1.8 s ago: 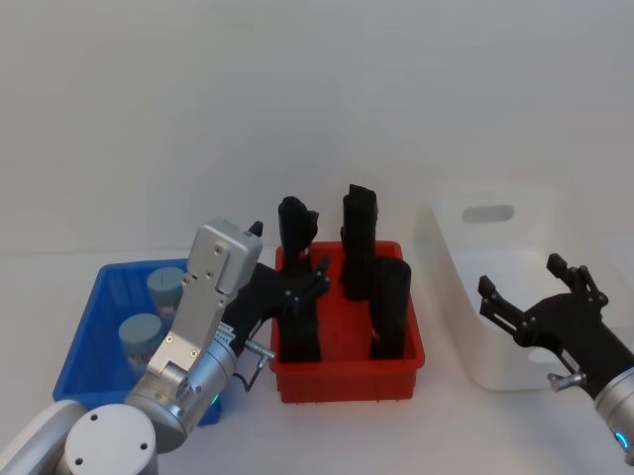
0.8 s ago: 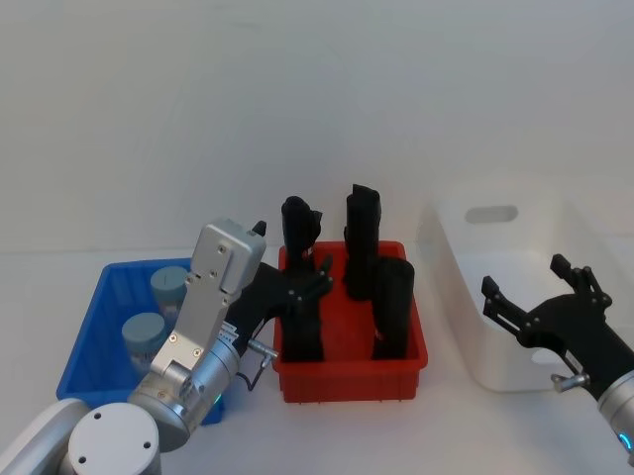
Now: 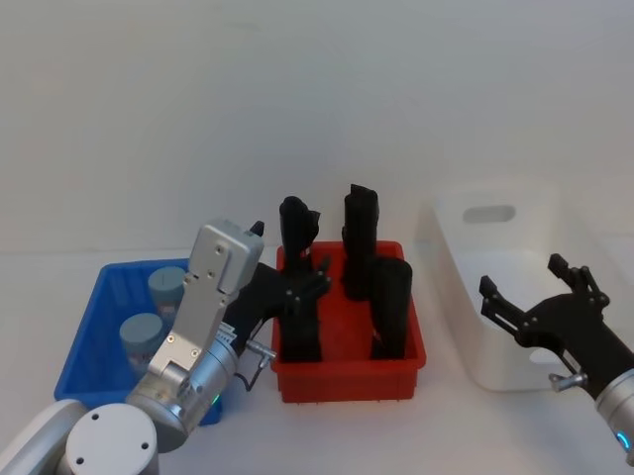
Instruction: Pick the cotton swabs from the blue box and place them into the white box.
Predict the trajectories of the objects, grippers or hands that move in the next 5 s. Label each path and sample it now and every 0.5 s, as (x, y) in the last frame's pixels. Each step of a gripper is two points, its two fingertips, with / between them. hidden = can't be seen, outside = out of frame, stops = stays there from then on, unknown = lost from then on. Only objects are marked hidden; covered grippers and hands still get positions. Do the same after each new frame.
robot's right gripper: (485, 286)/(551, 265) (485, 286)/(551, 265) (485, 286)/(551, 265) (483, 287)/(548, 265) (463, 303)/(523, 276) (437, 300)/(493, 275) (402, 299)/(456, 273) (375, 301)/(427, 273) (360, 303)/(412, 274) (355, 303)/(403, 276) (363, 296)/(390, 281)

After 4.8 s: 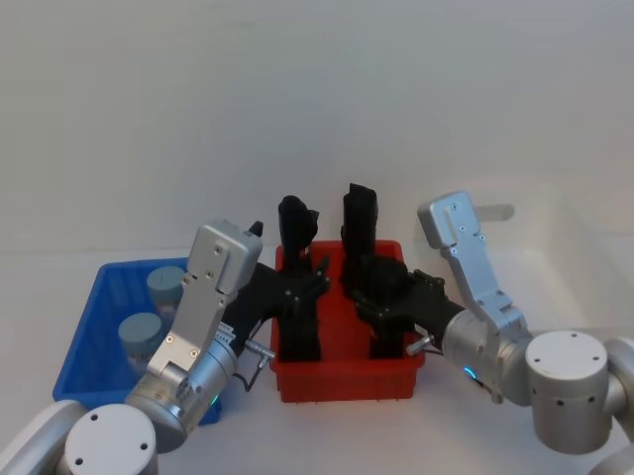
black rolled bundle: (387, 308) (385, 308) (383, 288) (399, 205) (477, 123) (545, 132) (552, 190) (538, 264) (536, 276) stops
robot's left gripper: (260, 234)/(323, 266) (260, 234)/(323, 266) (260, 234)/(323, 266) (260, 234)/(323, 266) (260, 234)/(323, 266) (260, 234)/(323, 266) (260, 234)/(323, 266) (260, 234)/(323, 266) (245, 232)/(309, 264) (172, 247)/(239, 273) (105, 269)/(175, 291)
robot's right gripper: (359, 299)/(395, 279) (365, 295)/(388, 283) (364, 263)/(387, 251) (384, 183)/(410, 172) (464, 100)/(494, 89) (535, 112)/(566, 104) (542, 158)/(572, 152) (527, 173)/(587, 163) (524, 178)/(589, 168) stops

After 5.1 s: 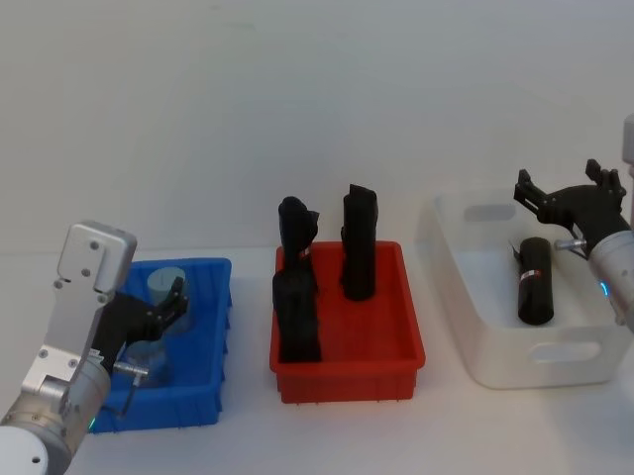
cotton swab jar with blue lid: (145, 348) (145, 348) (145, 348) (145, 348) (145, 348) (145, 348) (144, 348) (142, 348) (142, 347) (144, 337) (154, 294)
robot's left gripper: (106, 270)/(176, 291) (130, 273)/(195, 290) (124, 288)/(187, 302) (120, 306)/(181, 320) (112, 318)/(172, 331) (110, 330)/(169, 342) (107, 335)/(166, 347) (110, 335)/(168, 346) (121, 335)/(161, 343) (122, 333)/(161, 341) (127, 285)/(167, 293)

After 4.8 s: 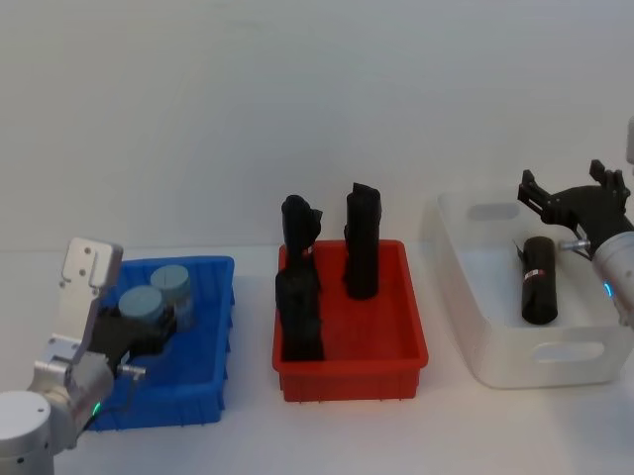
cotton swab jar with blue lid: (147, 324) (165, 250) (183, 177) (216, 138) (251, 136) (260, 142) (263, 149) (266, 156) (280, 162) (294, 168) (308, 174)
robot's left gripper: (125, 310)/(164, 317) (132, 238)/(174, 248) (162, 150)/(208, 165) (203, 110)/(251, 129) (240, 109)/(287, 130) (258, 118)/(303, 140) (267, 127)/(311, 148) (247, 132)/(293, 152) (260, 140)/(305, 159) (282, 149)/(326, 168) (297, 151)/(341, 171)
robot's right gripper: (524, 180)/(589, 170) (520, 179)/(585, 168) (485, 181)/(546, 162) (440, 200)/(494, 170) (401, 232)/(445, 188) (367, 263)/(400, 207) (336, 279)/(359, 214) (336, 259)/(364, 196) (329, 245)/(361, 185) (321, 237)/(354, 178) (312, 229)/(346, 171)

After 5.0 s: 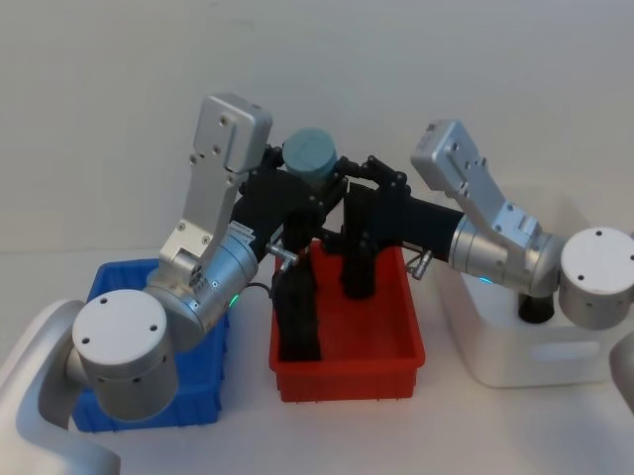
cotton swab jar with blue lid: (308, 174) (314, 177) (318, 178) (319, 179) (328, 177) (379, 180) (431, 183) (481, 188) (526, 201) (508, 232) (473, 287)
robot's left gripper: (297, 151)/(341, 171) (304, 154)/(348, 174) (307, 156)/(350, 175) (305, 155)/(353, 177) (296, 152)/(361, 181) stops
robot's right gripper: (312, 229)/(346, 171) (304, 222)/(338, 164) (301, 211)/(328, 168) (302, 207)/(324, 171) (308, 205)/(331, 170) (349, 195)/(376, 165) (400, 194)/(432, 170) (457, 206)/(492, 191) (498, 217)/(535, 210) (497, 207)/(537, 201) (488, 205)/(547, 196)

